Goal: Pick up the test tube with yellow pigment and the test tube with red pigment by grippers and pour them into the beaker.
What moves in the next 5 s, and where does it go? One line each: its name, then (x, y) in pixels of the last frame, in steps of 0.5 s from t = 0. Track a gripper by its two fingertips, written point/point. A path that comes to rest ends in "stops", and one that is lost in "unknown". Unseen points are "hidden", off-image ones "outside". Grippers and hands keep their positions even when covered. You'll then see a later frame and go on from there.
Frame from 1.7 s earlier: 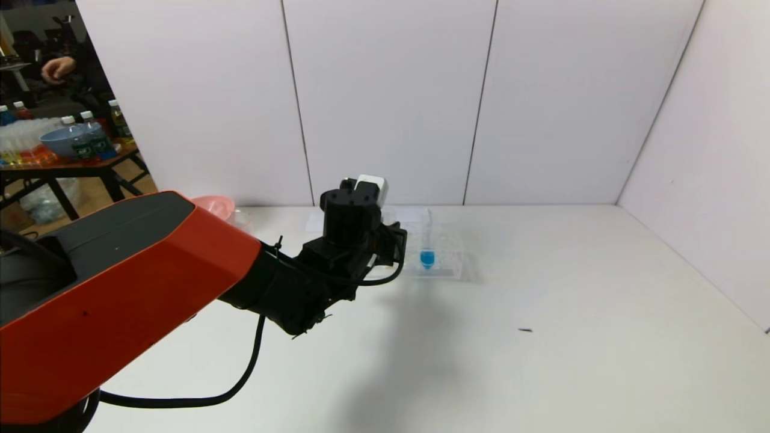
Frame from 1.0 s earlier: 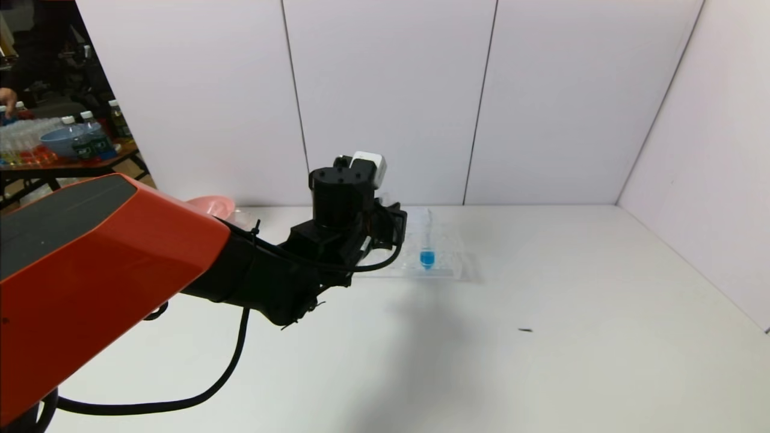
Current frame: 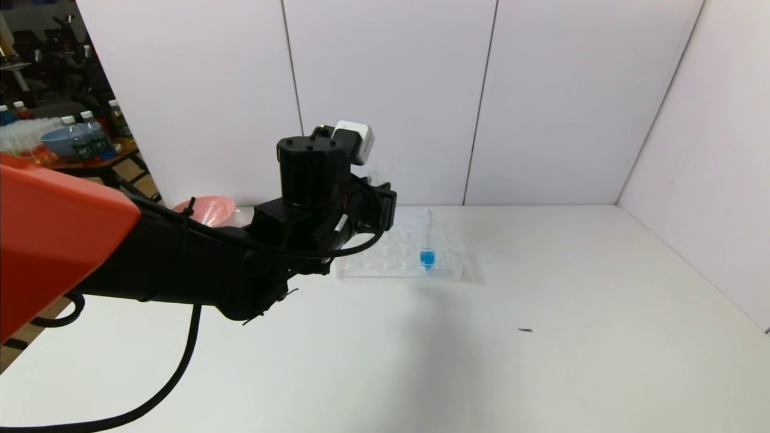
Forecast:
test tube with yellow pigment: (371, 202) (346, 194) (321, 186) (285, 180) (248, 168) (221, 164) (193, 163) (163, 164) (159, 170) (172, 181) (177, 188)
robot's left gripper: (373, 184)/(386, 188) (352, 181)/(365, 185) (323, 170)/(336, 173) (282, 164)/(296, 166) (242, 154)/(255, 156) (209, 148)/(223, 149) (176, 151)/(191, 151) (151, 153)/(166, 153) (148, 159)/(162, 159) (164, 170)/(178, 171) (170, 176)/(183, 177)

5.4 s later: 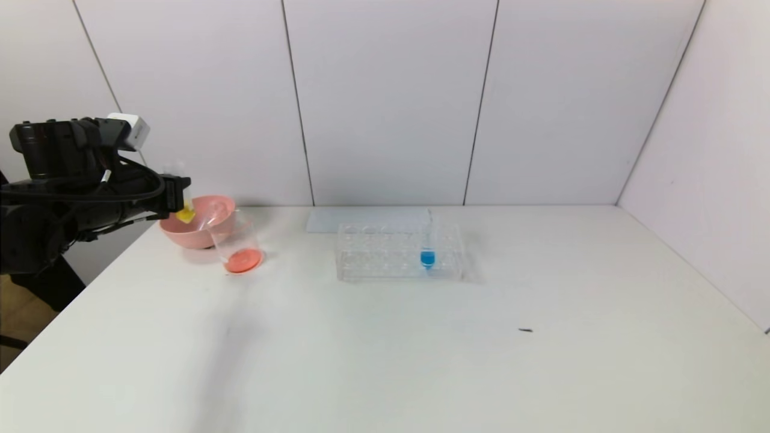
test tube with yellow pigment: (179, 191) (181, 195) (178, 200) (176, 202) (175, 202) (174, 205) (171, 208) stops
robot's left gripper: (172, 180)/(185, 182) (173, 183)/(185, 184) (168, 189)/(180, 190) (165, 191)/(177, 193) (168, 191)/(179, 193) (169, 193)/(180, 197) (168, 196)/(179, 201) (172, 196)/(182, 202) (173, 199)/(181, 207) stops

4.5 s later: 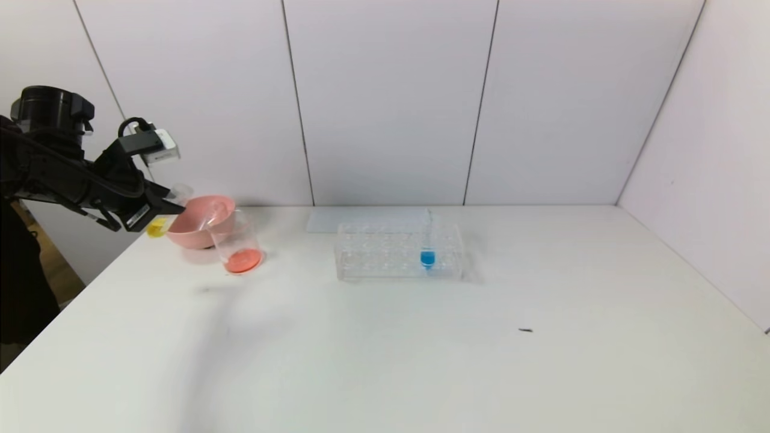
test tube with yellow pigment: (168, 210) (167, 212) (164, 213) (168, 214) (171, 213) (170, 211) (170, 208) (173, 209) (177, 210) (180, 211) (185, 208)
robot's left gripper: (174, 199)/(180, 208) (175, 200)/(180, 209) (170, 202)/(174, 211) (174, 202)/(177, 212) (180, 204)/(182, 214) (179, 200)/(180, 211) (178, 199)/(180, 210) (179, 199)/(181, 209) (188, 201)/(189, 211) (185, 202)/(185, 213) (192, 201)/(191, 212)

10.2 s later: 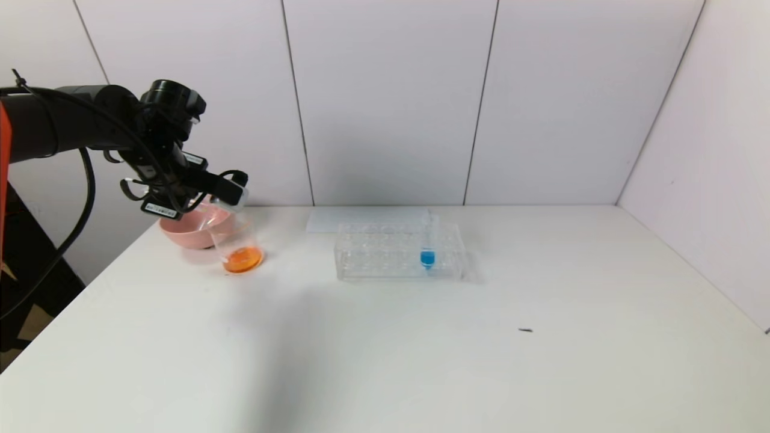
test tube with yellow pigment: (196, 198) (195, 197) (194, 195) (191, 198) (188, 202) (187, 201) (193, 187) (192, 177) (182, 171) (176, 163) (175, 165)
robot's left gripper: (192, 196)/(187, 207) (192, 195)/(186, 206) (191, 193)/(186, 204) (191, 191)/(189, 203) (193, 193)/(195, 204) (195, 189)/(201, 198) (197, 176)/(206, 182) (191, 160)/(202, 163) (176, 156)/(188, 157) (168, 145)/(180, 145) (165, 155)/(177, 154)

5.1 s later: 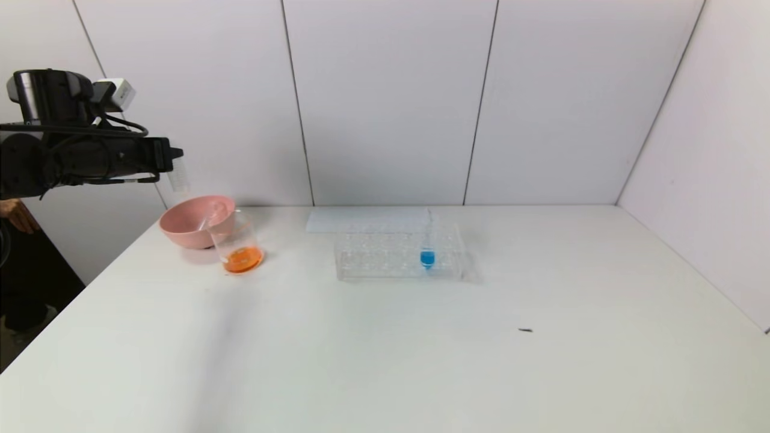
test tube with yellow pigment: (174, 166) (174, 174) (183, 188) (189, 199) (194, 203) (196, 206) (208, 214) stops
robot's left gripper: (164, 154)/(176, 153) (163, 158)/(175, 158) (173, 172)/(183, 172) (180, 184)/(190, 183) (185, 190)/(195, 190) (187, 195)/(197, 194) (177, 195)/(208, 193) (171, 194)/(213, 191) (159, 182)/(204, 180) (130, 161)/(183, 159) (89, 143)/(153, 142)

